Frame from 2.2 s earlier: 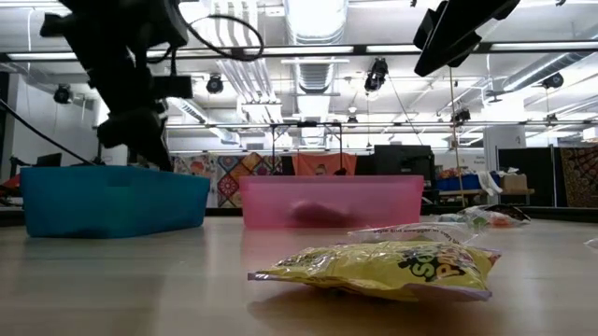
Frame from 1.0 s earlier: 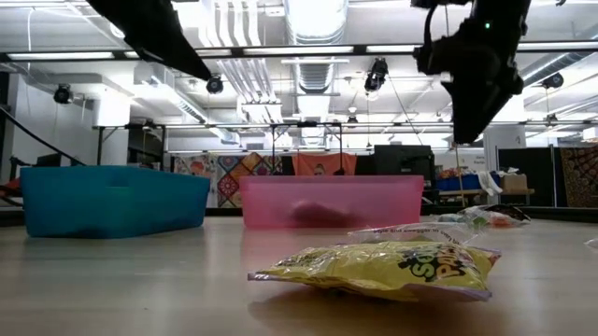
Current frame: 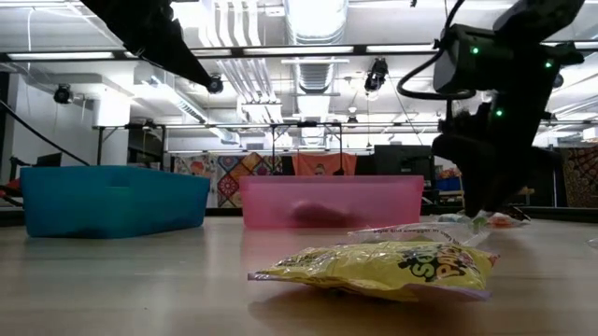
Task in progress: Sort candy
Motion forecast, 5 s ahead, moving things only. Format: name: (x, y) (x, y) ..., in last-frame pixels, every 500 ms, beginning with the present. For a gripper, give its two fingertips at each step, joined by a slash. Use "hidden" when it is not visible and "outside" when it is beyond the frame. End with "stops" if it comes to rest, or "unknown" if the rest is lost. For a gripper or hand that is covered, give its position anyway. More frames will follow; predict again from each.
small green wrapped candy: (476, 219) (477, 222) (465, 178) (422, 162) (379, 147) hidden hidden hidden hidden hidden hidden
robot's left gripper: (209, 83)/(209, 83) (209, 83)/(209, 83) (210, 82)/(210, 82) (210, 82)/(210, 82) (211, 81)/(211, 81) (212, 80)/(212, 80) (218, 71)/(218, 71) (226, 48)/(226, 48) (233, 74)/(233, 74) (269, 80)/(261, 75) (331, 167)/(299, 176)
robot's right gripper: (470, 215)/(485, 214) (479, 217)/(480, 217) (464, 174)/(464, 174) (399, 115)/(399, 115) (379, 139)/(379, 139) (385, 175)/(385, 175) (373, 142)/(377, 142) (386, 88)/(388, 91) (452, 48)/(448, 56) (548, 41)/(535, 54) (549, 50)/(535, 62)

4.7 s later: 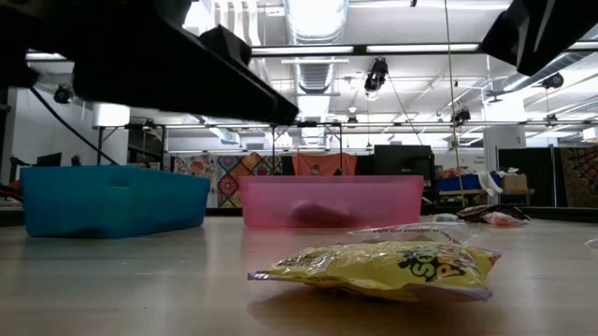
yellow Sour Patch bag: (381, 271) (381, 274) (381, 273) (344, 224) (250, 126) (139, 118) (133, 143) hidden hidden hidden hidden
robot's left gripper: (288, 111)/(271, 107) (358, 185)/(332, 199) (352, 250)/(334, 280) (343, 249)/(341, 251) (237, 119)/(235, 119) (140, 113)/(140, 114) (128, 139)/(129, 139) (127, 140)/(134, 140) (164, 102)/(167, 103) (184, 98)/(182, 100) (200, 56)/(200, 56)
robot's right gripper: (547, 52)/(534, 64) (551, 48)/(536, 61) (552, 50)/(537, 63) (551, 51)/(536, 64) (551, 52)/(536, 64) (514, 58)/(503, 67) (492, 53)/(483, 62) (470, 42)/(463, 51) (453, 108)/(456, 110) (487, 160)/(493, 159) (507, 187)/(514, 185)

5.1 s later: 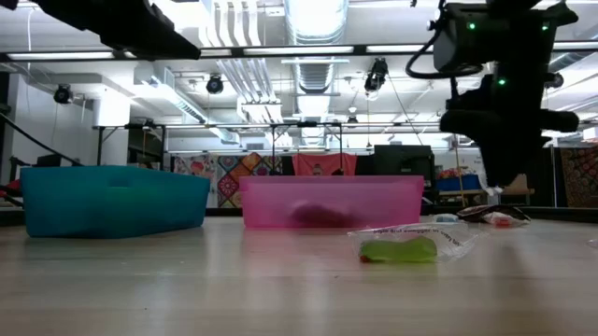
small red wrapped candy: (503, 219) (503, 219) (504, 219) (492, 206) (430, 146) (395, 122) (385, 122) hidden hidden hidden hidden
robot's left gripper: (198, 54)/(198, 54) (193, 56)/(193, 56) (194, 55)/(194, 55) (195, 54)/(195, 54) (195, 55)/(195, 55) (201, 61)/(201, 61) (202, 63)/(202, 63) (203, 62)/(203, 62) (203, 62)/(203, 62) (206, 45)/(206, 45) (207, 42)/(207, 41)
robot's right gripper: (493, 186)/(503, 184) (479, 201)/(502, 200) (491, 224)/(513, 224) (487, 214)/(491, 214) (425, 148)/(426, 148) (380, 117)/(382, 118) (369, 137)/(371, 137) (353, 161)/(359, 161) (340, 140)/(351, 142) (348, 105)/(354, 112) (388, 63)/(381, 76)

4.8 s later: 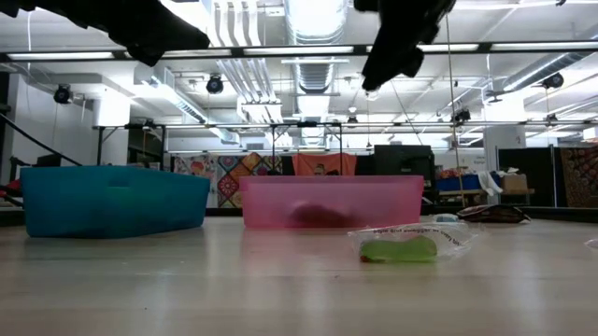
green gummy in clear wrapper: (413, 244) (411, 242) (409, 240) (406, 238) (394, 186) (361, 124) (348, 123) (340, 154) (322, 161) hidden hidden
robot's left gripper: (207, 41)/(207, 41) (212, 52)/(212, 52) (215, 55)/(215, 55) (215, 54)/(215, 54) (215, 54)/(215, 54) (216, 53)/(216, 53) (217, 52)/(217, 52) stops
robot's right gripper: (364, 80)/(364, 90) (415, 81)/(399, 92) (473, 195)/(447, 199) (462, 254)/(447, 250) (446, 223)/(446, 223) (382, 112)/(382, 112) (352, 128)/(352, 128) (336, 159)/(336, 159) (326, 163)/(328, 163) (330, 151)/(336, 153) (376, 113)/(380, 118)

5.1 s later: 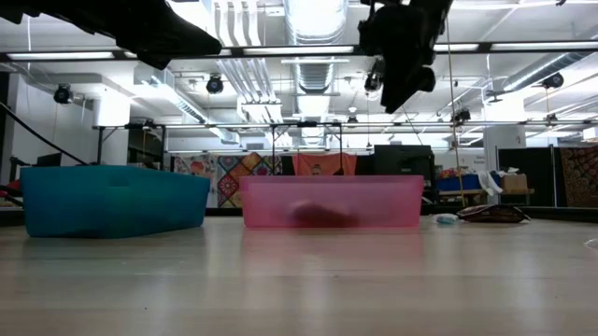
dark brown candy packet: (492, 214) (492, 214) (492, 214) (491, 212) (490, 210) (476, 198) (414, 153) (368, 147) (360, 175) (367, 191) (373, 207)
robot's right gripper: (383, 108)/(386, 114) (451, 133)/(455, 135) (485, 179)/(482, 176) (499, 212)/(498, 204) (486, 216)/(487, 211) (482, 204)/(482, 204) (408, 146)/(408, 146) (363, 146)/(363, 146) (358, 178)/(358, 178) stops

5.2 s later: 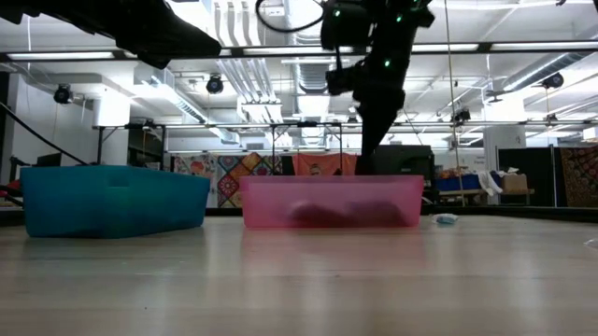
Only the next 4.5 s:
small blue wrapped candy: (446, 219) (446, 219) (446, 219) (446, 219) (446, 219) (447, 219) (438, 203) (413, 164) (380, 144) (373, 157)
robot's left gripper: (218, 49)/(218, 49) (218, 48)/(218, 48) (218, 48)/(218, 48) (218, 48)/(218, 48) (218, 48)/(218, 48) (218, 48)/(218, 48) (218, 48)/(218, 48) (218, 48)/(218, 48) (225, 42)/(225, 42) (241, 65)/(241, 65)
robot's right gripper: (364, 160)/(365, 159) (399, 135)/(398, 136) (434, 164)/(433, 164) (447, 200)/(452, 197) (441, 205)/(449, 204) (445, 219)/(453, 219) (446, 212)/(446, 212) (417, 160)/(417, 160) (382, 132)/(382, 132) (373, 146)/(373, 146)

